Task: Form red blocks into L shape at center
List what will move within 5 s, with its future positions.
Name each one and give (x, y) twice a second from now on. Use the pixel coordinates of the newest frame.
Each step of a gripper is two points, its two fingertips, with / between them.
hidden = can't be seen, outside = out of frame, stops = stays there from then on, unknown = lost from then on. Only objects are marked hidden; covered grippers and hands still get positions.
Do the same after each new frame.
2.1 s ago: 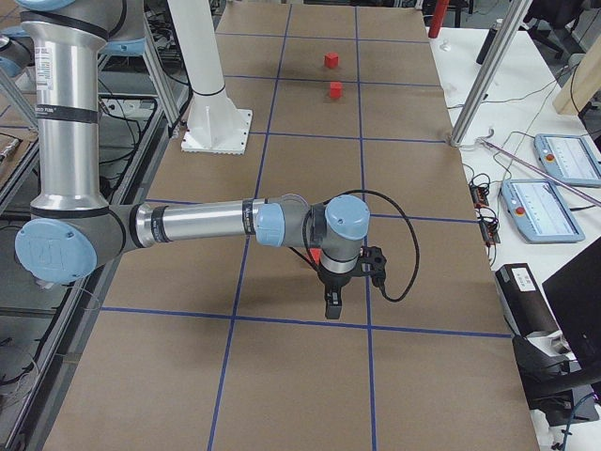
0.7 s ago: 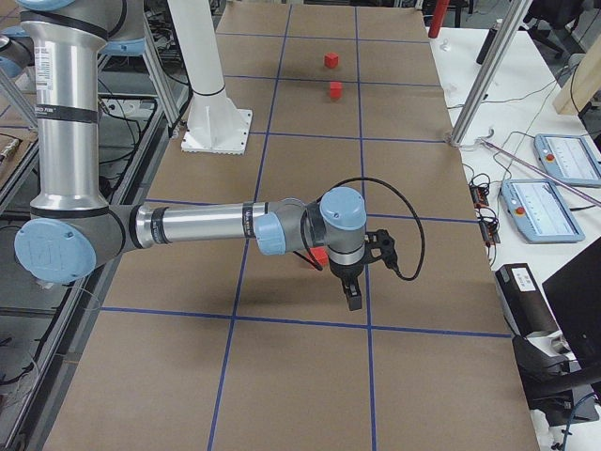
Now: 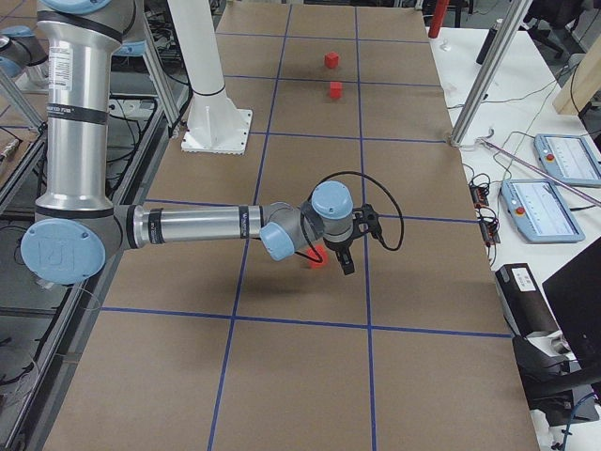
red block: (317, 256) (317, 256) (317, 256) (320, 251) (326, 241) (331, 230) (340, 187) (337, 157) (326, 137) (320, 130) (318, 131)
robot's right gripper: (336, 242)/(346, 269) (322, 239)/(329, 264) (315, 240)/(321, 263) (312, 244)/(319, 267) (317, 244)/(323, 260) (333, 222)/(338, 235) (347, 171)/(350, 183) (335, 134)/(335, 143) (328, 122)/(327, 130) (323, 125)/(322, 133) (321, 125)/(321, 133)

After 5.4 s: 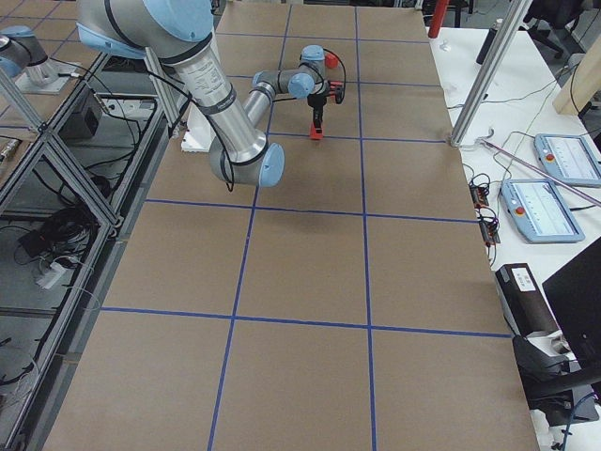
robot's left gripper: outside outside outside outside outside (366, 23)/(358, 31) (348, 63)/(343, 70) (339, 77)/(337, 85) (337, 81)/(335, 91) (335, 86)/(333, 97) (335, 91)/(334, 98)
robot's right gripper: (320, 126)/(319, 134) (319, 126)/(319, 134) (319, 127)/(318, 135) (318, 125)/(317, 136) (327, 117)/(325, 131) (356, 128)/(357, 144) (379, 179)/(389, 200) (369, 225)/(382, 251) (368, 229)/(380, 255) stops

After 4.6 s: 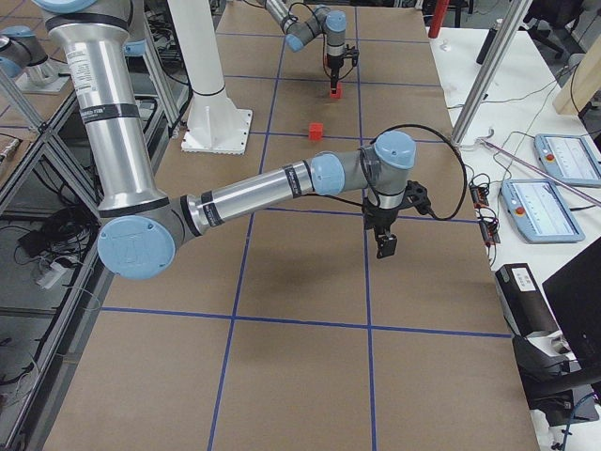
red block: (335, 90) (337, 95) (339, 100) (338, 108) (333, 119) (329, 130) stops
robot's left gripper: (335, 87)/(333, 97) (335, 92)/(334, 98) (339, 95)/(338, 102) (339, 115)/(337, 123) (332, 127)/(330, 135) (329, 129)/(327, 137) stops
robot's right gripper: (368, 231)/(381, 257) (368, 231)/(381, 257) (364, 238)/(375, 265) (361, 242)/(372, 269) stops

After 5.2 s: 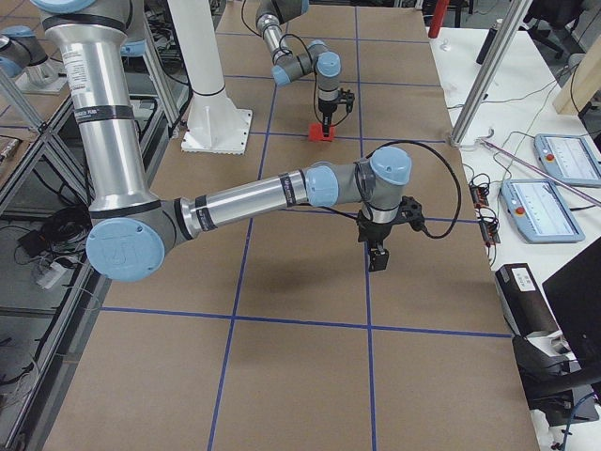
robot's left gripper: (328, 131)/(326, 139) (328, 131)/(326, 139) (328, 130)/(326, 139) (328, 127)/(326, 139) (338, 117)/(335, 130) (344, 94)/(339, 106) (348, 66)/(340, 76) (344, 52)/(334, 61) (339, 52)/(330, 59) (335, 56)/(325, 63) (333, 59)/(323, 66)
robot's right gripper: (362, 243)/(372, 270) (362, 243)/(372, 270) (362, 243)/(372, 270) (362, 243)/(372, 271) (360, 255)/(368, 285) (337, 286)/(339, 318) (330, 292)/(331, 326) stops

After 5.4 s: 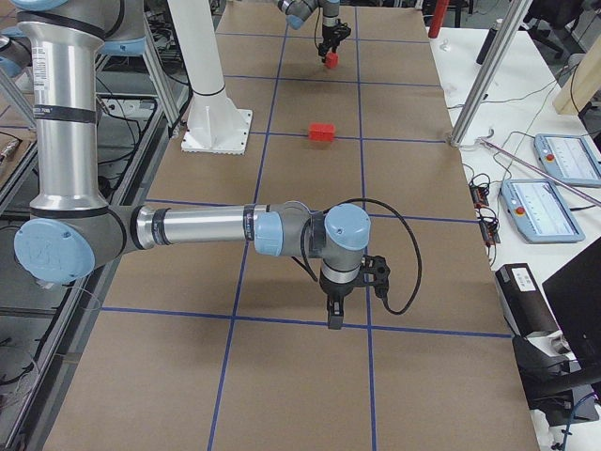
red block: (331, 60) (335, 64) (340, 68) (344, 72) (343, 82) (341, 93) (340, 102) (338, 110) (335, 115) (331, 119) (329, 121)
robot's left gripper: (333, 60)/(323, 66) (332, 61)/(324, 67) (334, 64)/(328, 68) (345, 74)/(338, 78) (344, 90)/(336, 93) (344, 100)/(333, 101) (346, 105)/(334, 106) (342, 117)/(331, 117) (338, 121)/(326, 120) (336, 121)/(325, 121) (335, 124)/(323, 124)

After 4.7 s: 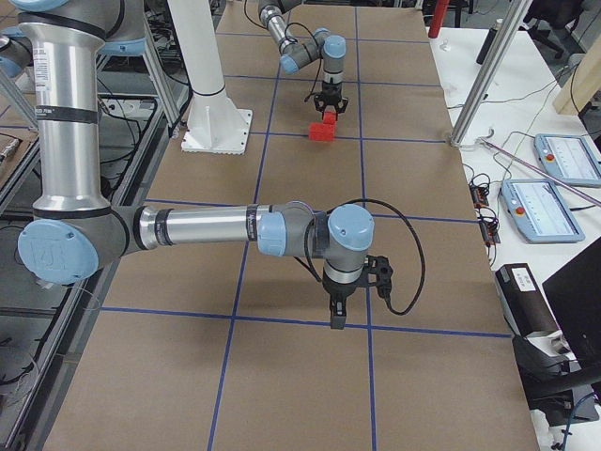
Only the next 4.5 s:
robot's left gripper: (335, 123)/(324, 122) (334, 125)/(323, 124) (334, 125)/(323, 124) (334, 125)/(323, 124) (334, 126)/(322, 126) (333, 127)/(322, 126) (335, 126)/(320, 126) (342, 120)/(322, 120) (360, 101)/(340, 102) (379, 59)/(360, 65)

